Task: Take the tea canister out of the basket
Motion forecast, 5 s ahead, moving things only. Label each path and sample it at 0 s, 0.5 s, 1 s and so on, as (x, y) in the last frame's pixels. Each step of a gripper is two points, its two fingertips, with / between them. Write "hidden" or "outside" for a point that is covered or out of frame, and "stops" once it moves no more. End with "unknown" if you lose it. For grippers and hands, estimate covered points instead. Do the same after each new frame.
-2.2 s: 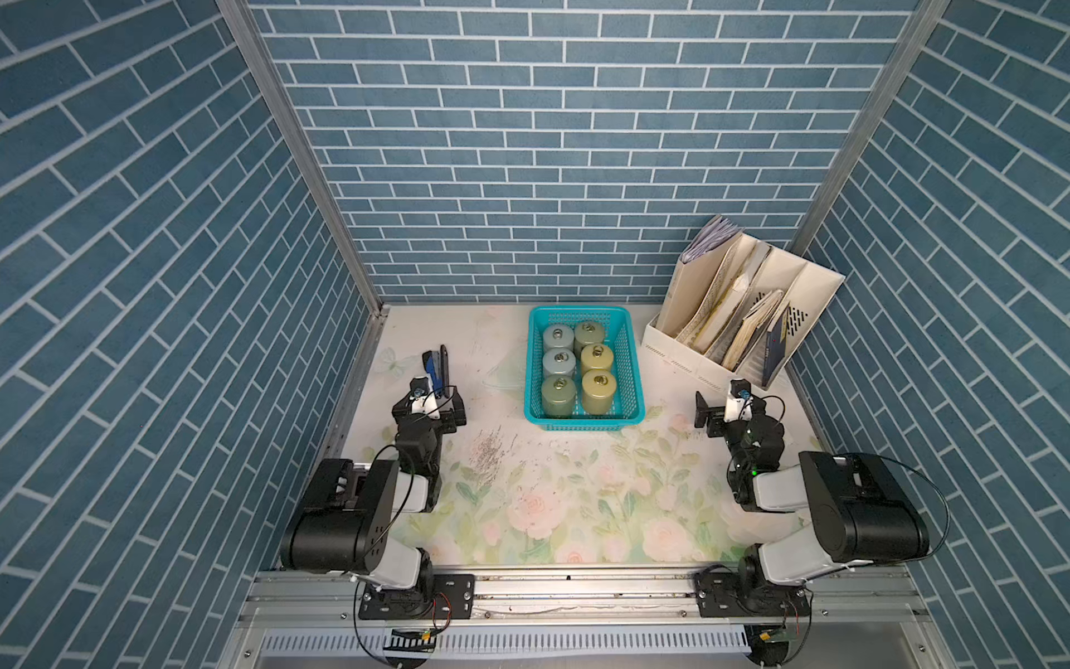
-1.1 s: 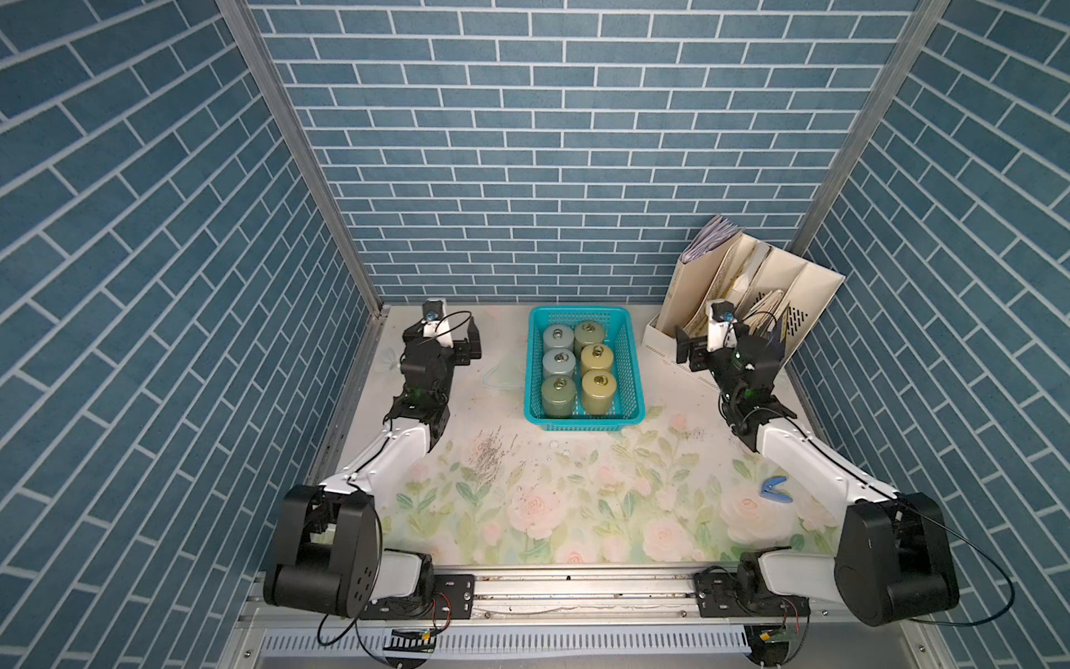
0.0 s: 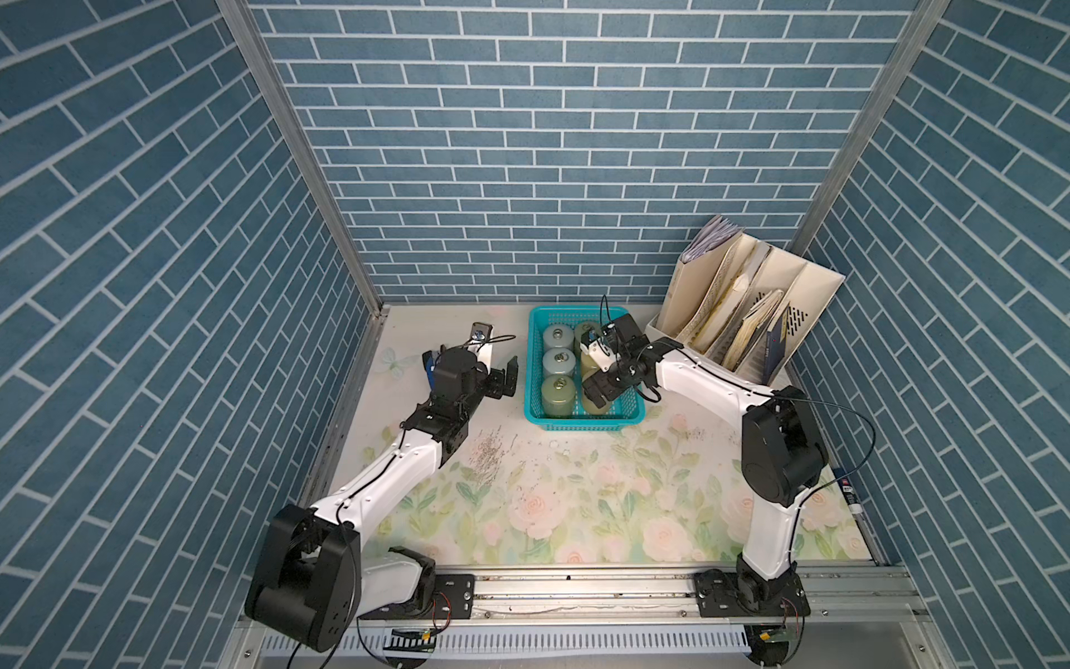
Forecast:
yellow tea canister: (599, 391) (597, 391) (598, 386) (616, 392) (637, 402) (659, 411) (672, 432) (680, 451) stops
robot's left gripper: (473, 349)/(515, 359) (476, 351)/(517, 362) (480, 350)/(522, 361) (491, 347)/(532, 360) (501, 348)/(541, 363) (506, 348)/(546, 364) (509, 347)/(549, 364) (514, 347)/(553, 364) (515, 348)/(554, 365) (516, 348)/(555, 366) (505, 344)/(546, 359)
robot's right gripper: (587, 396)/(616, 373) (582, 400)/(606, 381) (584, 397)/(608, 379) (608, 381)/(638, 360) (646, 427)/(681, 413) (644, 415)/(679, 409) (664, 443)/(702, 438) (667, 459)/(704, 456) (662, 460)/(698, 458) (656, 452)/(700, 450) (627, 368)/(672, 362)

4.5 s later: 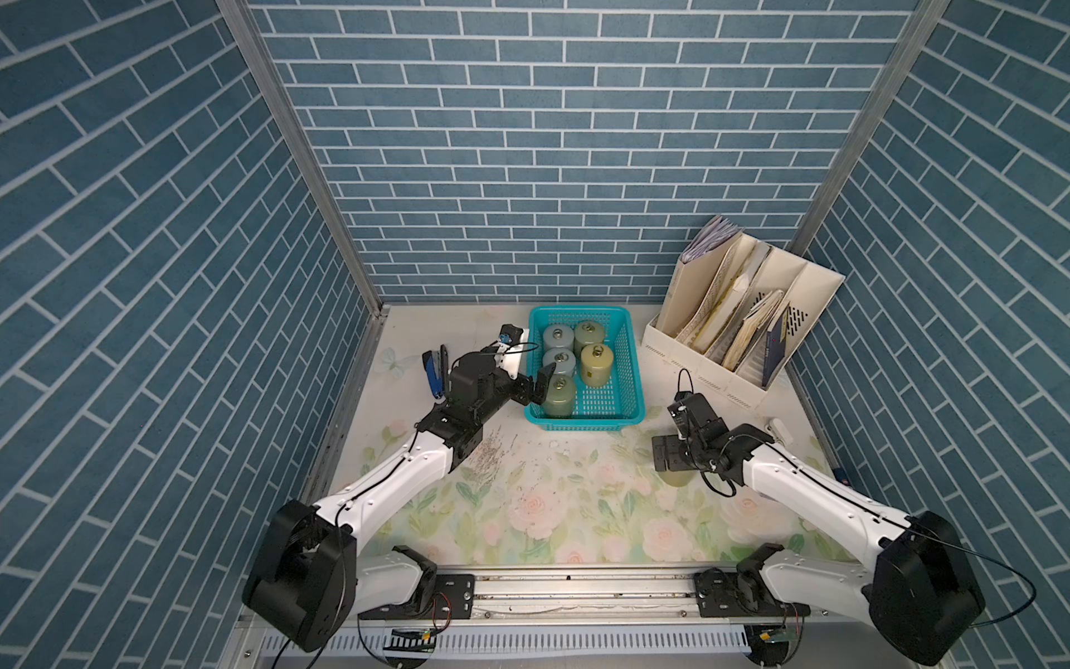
green tea canister: (558, 395) (558, 395) (558, 395) (558, 395) (558, 395) (558, 395) (562, 390) (568, 383) (597, 424) (618, 452) (629, 460)
robot's left gripper: (516, 348)/(555, 366) (505, 344)/(546, 359) (471, 345)/(513, 350) (473, 348)/(514, 353) (474, 350)/(515, 356) (473, 351)/(514, 357) (475, 352)/(515, 358) (491, 350)/(530, 361) (511, 352)/(546, 368) (517, 354)/(552, 370) (521, 355)/(555, 372)
robot's right gripper: (656, 452)/(700, 450) (627, 368)/(672, 362) (548, 383)/(585, 368) (536, 388)/(572, 373) (540, 394)/(570, 380) (538, 399)/(571, 384) (541, 399)/(570, 385) (555, 385)/(586, 368) (578, 425)/(605, 399) (605, 468)/(632, 442) (619, 468)/(649, 446)

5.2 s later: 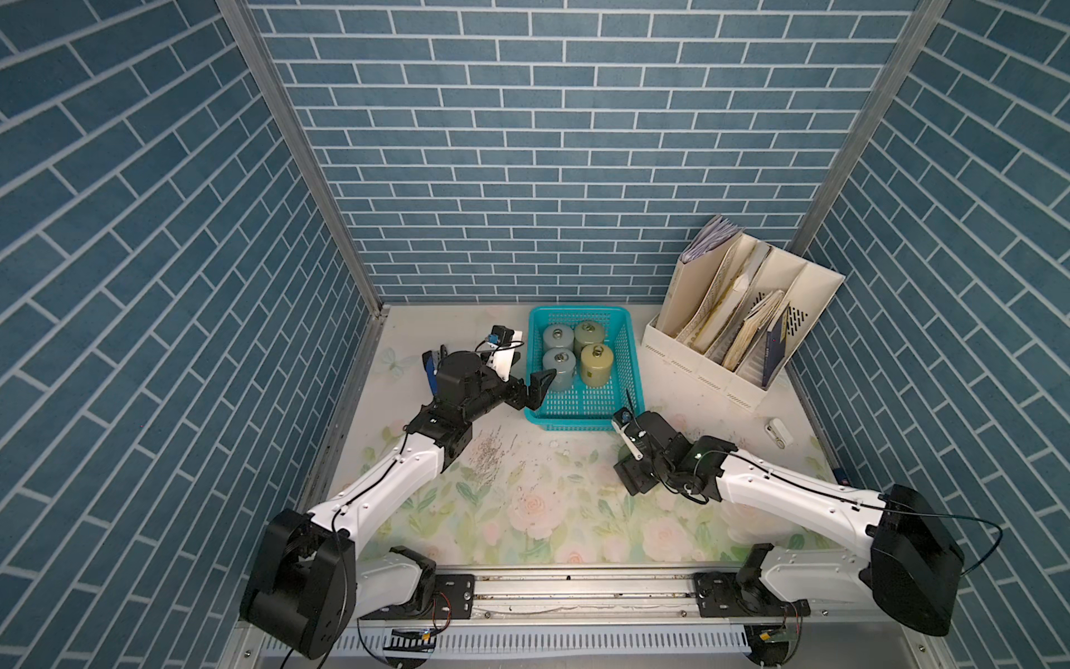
yellow tea canister: (597, 363) (597, 363) (597, 363) (597, 363) (597, 363) (597, 363) (597, 363) (596, 364) (590, 367) (583, 378) (579, 436)
robot's left gripper: (521, 355)/(555, 372) (521, 355)/(556, 373) (522, 352)/(557, 370) (521, 349)/(556, 367) (517, 347)/(554, 362) (512, 345)/(550, 358) (511, 344)/(549, 357) (511, 345)/(549, 358) (514, 346)/(551, 359) (515, 344)/(552, 357) (506, 341)/(545, 353)
robot's right gripper: (620, 470)/(649, 449) (614, 470)/(644, 450) (613, 468)/(648, 446) (605, 433)/(643, 411) (608, 368)/(646, 352) (589, 363)/(622, 347) (578, 361)/(610, 345) (580, 366)/(606, 353) (584, 375)/(610, 360) (567, 390)/(592, 362) (560, 465)/(577, 430)

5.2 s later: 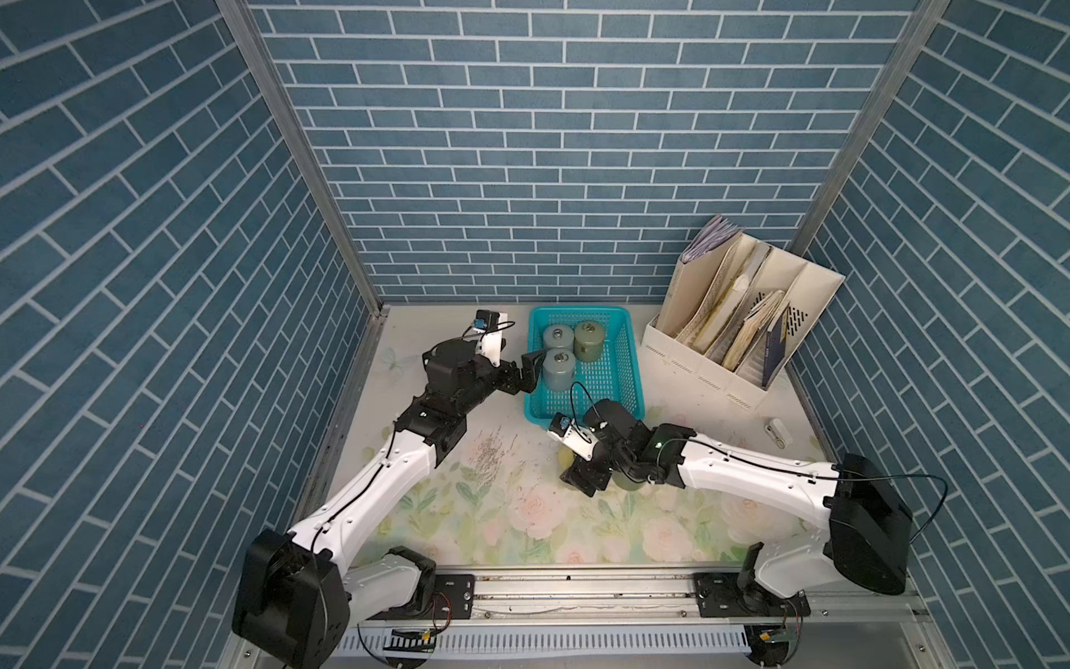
blue-grey tea canister: (558, 368) (558, 368) (558, 368) (558, 368) (558, 368) (558, 368) (558, 368) (558, 368) (565, 365) (569, 368) (547, 409)
robot's left gripper: (505, 341)/(544, 352) (506, 341)/(544, 352) (506, 341)/(545, 353) (506, 341)/(545, 353) (497, 336)/(537, 344) (488, 339)/(528, 344) (495, 343)/(534, 351) (498, 344)/(536, 353) (498, 344)/(537, 354) (499, 345)/(537, 354) (474, 344)/(514, 346)
robot's right gripper: (563, 476)/(581, 442) (566, 478)/(586, 447) (563, 476)/(584, 446) (557, 474)/(583, 439) (553, 389)/(587, 362) (548, 363)/(582, 346) (539, 364)/(571, 347) (542, 375)/(569, 361) (544, 376)/(570, 361) (559, 370)/(587, 353) (529, 433)/(549, 400)

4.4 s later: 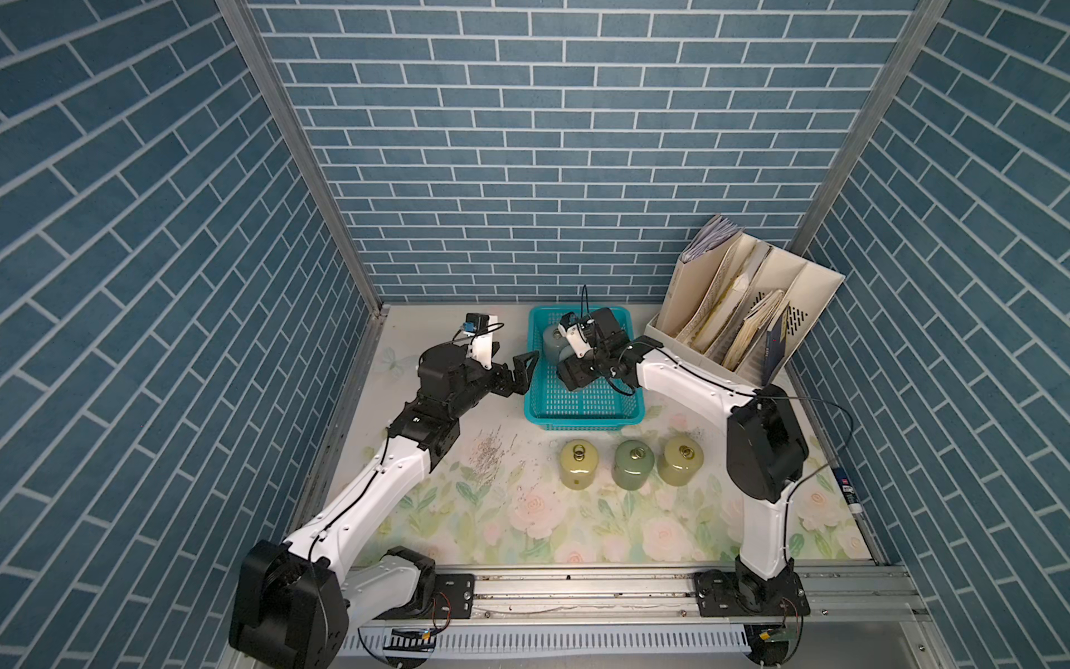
blue-grey tea canister: (572, 363) (550, 404) (530, 443) (527, 460) stops
robot's left gripper: (499, 345)/(537, 354) (480, 344)/(520, 347) (445, 346)/(486, 340) (448, 347)/(488, 341) (450, 349)/(489, 345) (451, 350)/(490, 346) (456, 349)/(494, 346) (499, 353)/(536, 360) (517, 354)/(552, 364) stops
robot's right gripper: (558, 374)/(585, 358) (531, 420)/(553, 388) (517, 462)/(535, 428) (516, 481)/(533, 447) (516, 480)/(533, 446) (508, 474)/(529, 434) (518, 373)/(549, 342) (562, 346)/(594, 326) (577, 331)/(606, 314) (576, 345)/(601, 328) (578, 346)/(599, 330)

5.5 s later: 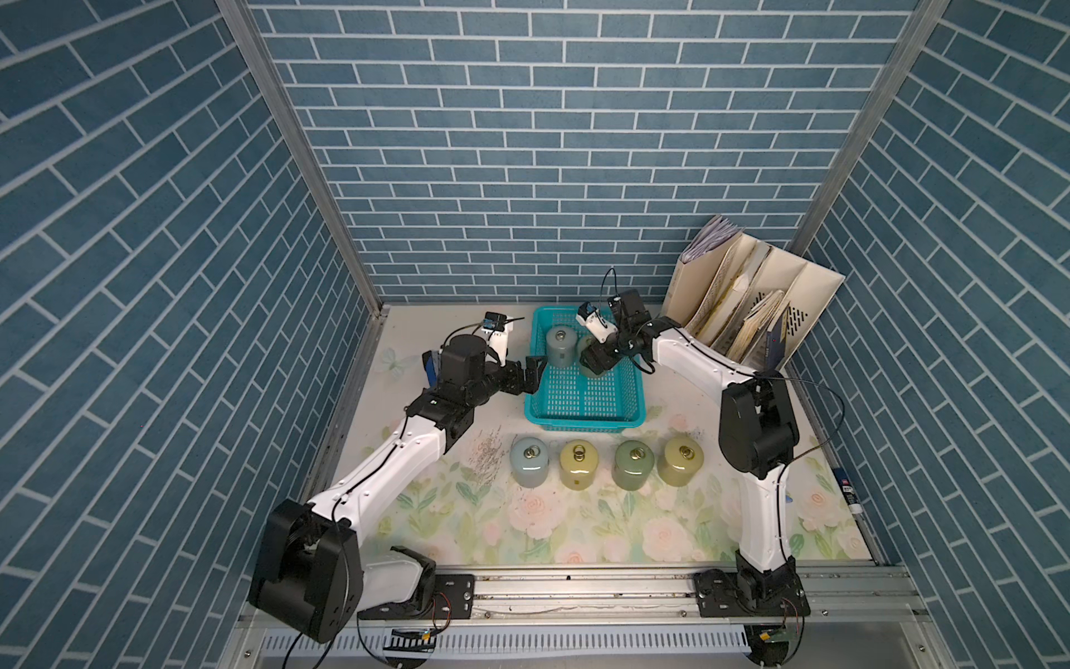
green tea canister: (594, 348) (536, 376) (488, 432) (481, 450) stops
robot's left gripper: (507, 350)/(545, 359) (433, 342)/(474, 334) (399, 356)/(439, 339) (399, 359)/(438, 342) (400, 359)/(439, 343) (403, 358)/(442, 343) (411, 352)/(451, 339) (474, 348)/(513, 349) (479, 351)/(518, 354) stops
robot's right gripper: (580, 362)/(603, 342) (526, 380)/(545, 350) (479, 461)/(490, 424) (473, 469)/(484, 432) (473, 471)/(484, 435) (468, 472)/(481, 429) (488, 393)/(513, 356) (561, 326)/(594, 309) (554, 342)/(583, 327) (552, 357)/(579, 341) (549, 362)/(574, 345)

